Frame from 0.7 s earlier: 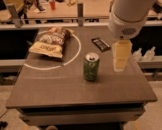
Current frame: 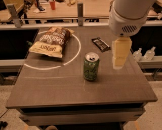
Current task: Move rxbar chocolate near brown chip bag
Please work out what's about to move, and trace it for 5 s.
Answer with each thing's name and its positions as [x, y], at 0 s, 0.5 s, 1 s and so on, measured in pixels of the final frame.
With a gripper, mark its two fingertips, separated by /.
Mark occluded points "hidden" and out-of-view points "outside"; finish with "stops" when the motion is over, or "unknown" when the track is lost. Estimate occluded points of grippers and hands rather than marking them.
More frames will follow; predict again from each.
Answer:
robot gripper with yellow fingers: [117, 68]/[116, 54] [116, 64]/[116, 52] [115, 59]/[116, 49] [114, 53]/[116, 45] [112, 45]/[116, 38] [110, 43]/[115, 37] [106, 41]/[114, 35] [101, 40]/[112, 34] [95, 43]/[108, 37] [94, 47]/[109, 41] [92, 49]/[108, 42]

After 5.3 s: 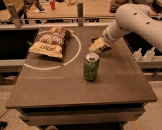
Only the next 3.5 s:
black rxbar chocolate bar: [101, 45] [101, 45] [101, 45] [101, 45] [102, 44] [97, 43] [89, 47] [89, 47]
robot gripper with yellow fingers: [90, 50]/[108, 43] [91, 51]/[108, 44] [92, 51]/[107, 44] [96, 48]/[104, 44] [98, 47]/[104, 44] [94, 40]/[98, 39] [84, 32]/[87, 32] [80, 31]/[83, 31]

